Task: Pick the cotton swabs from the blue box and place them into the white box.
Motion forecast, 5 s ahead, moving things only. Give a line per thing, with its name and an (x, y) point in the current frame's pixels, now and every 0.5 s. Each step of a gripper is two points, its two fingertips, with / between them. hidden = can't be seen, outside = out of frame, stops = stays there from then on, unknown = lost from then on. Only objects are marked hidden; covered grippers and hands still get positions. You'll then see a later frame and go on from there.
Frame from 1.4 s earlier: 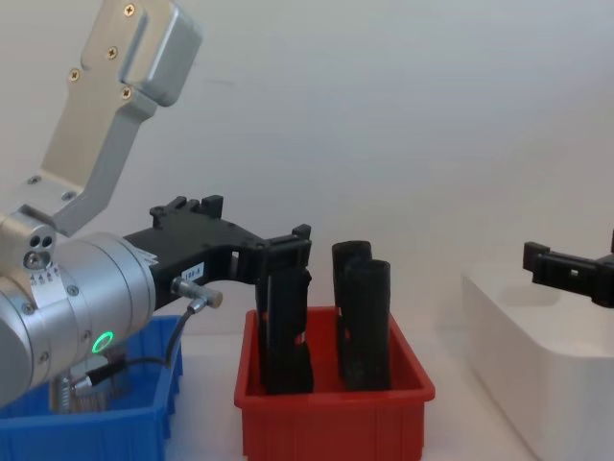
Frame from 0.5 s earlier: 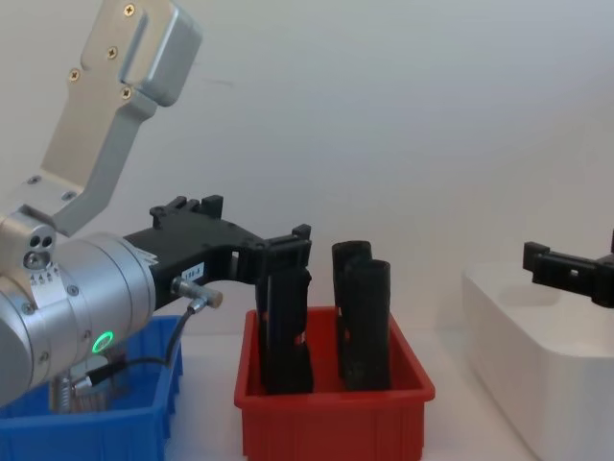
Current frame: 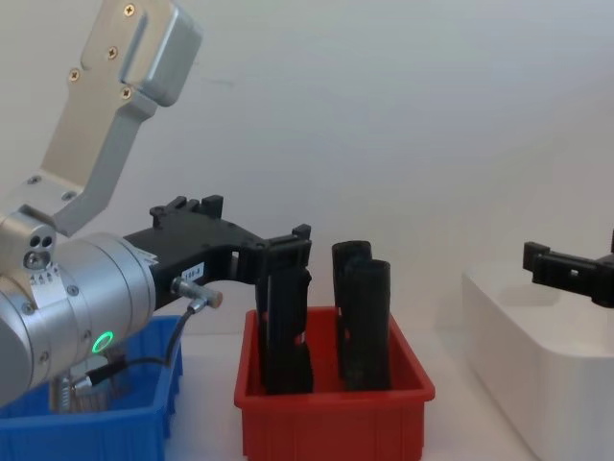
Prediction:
cotton swab jar with light blue lid: (83, 396) (83, 396) (83, 396) (83, 396) (83, 396) (83, 396) (83, 396) (83, 396) (77, 396) (71, 393) (75, 381)
left gripper: (213, 207)/(302, 240) (207, 209)/(296, 240) (200, 210)/(289, 241) (174, 222)/(261, 250) (120, 248)/(205, 271) (95, 274)/(177, 294) (78, 300)/(159, 318) (59, 324)/(136, 340) (46, 349)/(113, 361) (56, 363)/(104, 371) (62, 351)/(107, 358)

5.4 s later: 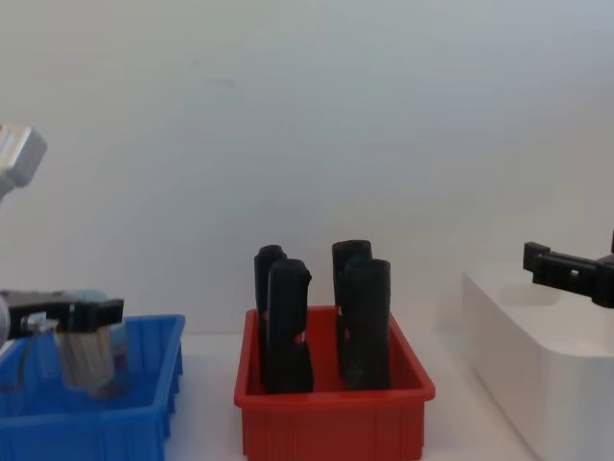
cotton swab jar with light blue lid: (83, 340) (130, 278) (200, 239) (232, 225) (245, 219) (249, 216) stops
left gripper: (71, 303)/(117, 310) (119, 239)/(166, 250) (200, 202)/(236, 209) (240, 186)/(270, 193) (255, 180)/(284, 186) (259, 178)/(288, 183) stops
right gripper: (531, 255)/(612, 242) (531, 255)/(612, 242) (531, 255)/(612, 242) (531, 255)/(612, 242) (502, 215)/(589, 201) (421, 132)/(504, 127) (389, 111)/(467, 111) (382, 111)/(458, 113) (407, 112)/(481, 113) (425, 111)/(498, 109) (435, 112)/(510, 104)

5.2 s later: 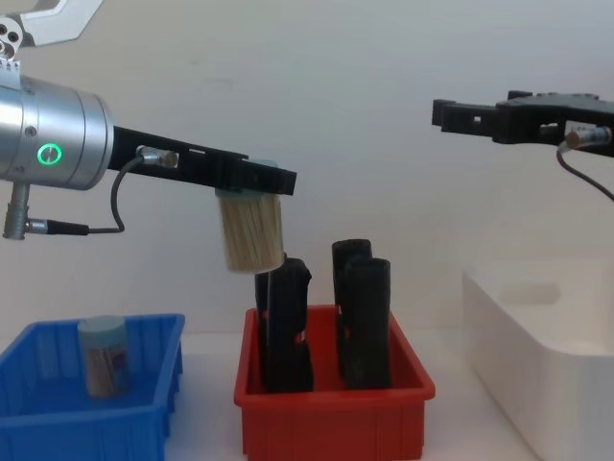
right gripper: (438, 112)/(514, 103) (431, 129)/(505, 118) (435, 111)/(511, 102) (459, 23)/(540, 16) outside outside (514, 4)/(595, 4) (509, 11)/(587, 12) (509, 11)/(587, 12) (507, 16)/(584, 17) (489, 50)/(563, 52)

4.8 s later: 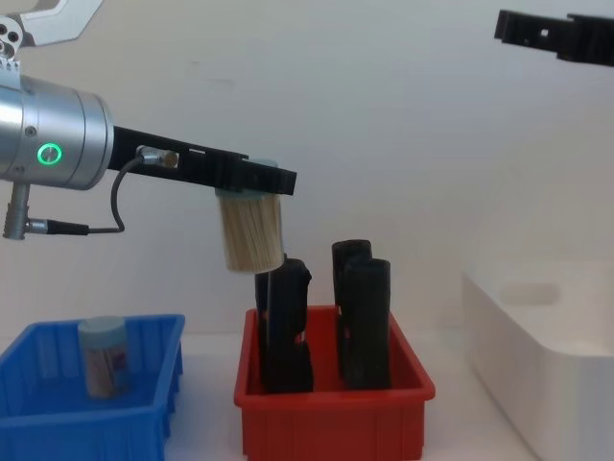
right gripper: (502, 25)/(577, 27) (464, 101)/(537, 103) (422, 174)/(494, 174) (363, 226)/(441, 220) (309, 250)/(389, 241) (283, 251)/(365, 240) (260, 250)/(344, 239) (256, 250)/(340, 237) (257, 251)/(340, 234) (249, 249)/(333, 230) (242, 250)/(325, 230)

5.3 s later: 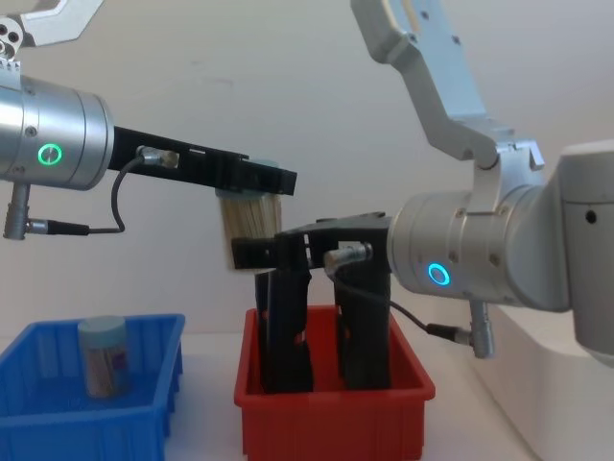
cotton swab jar with light blue lid: (249, 216) (249, 216) (249, 216) (249, 216) (248, 216) (245, 216) (245, 215) (255, 214) (269, 216) (288, 221) (326, 218)
right gripper: (238, 252)/(321, 230) (226, 252)/(311, 230) (219, 255)/(302, 233) (209, 258)/(292, 236) (214, 257)/(272, 241) (214, 257)/(268, 240) (215, 255)/(268, 239) (225, 255)/(279, 238) (240, 259)/(295, 241) (264, 267)/(317, 247) (303, 266)/(358, 243)

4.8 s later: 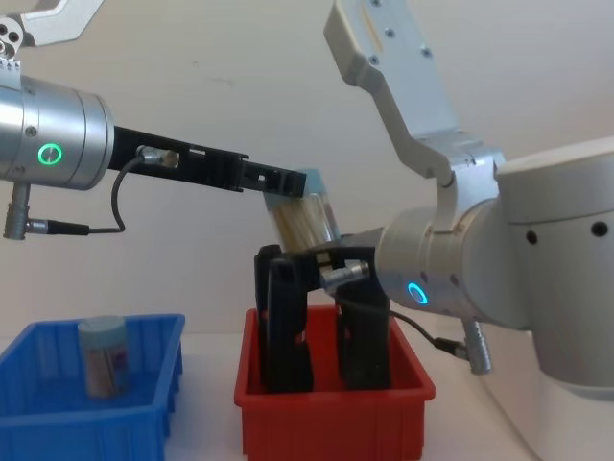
cotton swab jar with light blue lid: (303, 224) (360, 209) (418, 195) (474, 187) (530, 206) (585, 226) (610, 301) (612, 368) stops
left gripper: (249, 175)/(298, 184) (249, 175)/(298, 184) (249, 175)/(298, 184) (249, 175)/(298, 184) (249, 175)/(298, 184) (249, 175)/(298, 184) (249, 175)/(298, 184) (249, 175)/(298, 184) (249, 175)/(298, 184) (249, 175)/(298, 184) (247, 192)/(299, 204)
right gripper: (281, 272)/(334, 250) (336, 257)/(395, 234) (391, 243)/(456, 217) (447, 234)/(513, 208) (503, 247)/(555, 224) (559, 261)/(597, 240) (581, 283)/(612, 264) (579, 297)/(612, 277) (576, 282)/(612, 262) (577, 268)/(612, 249) (565, 266)/(612, 247)

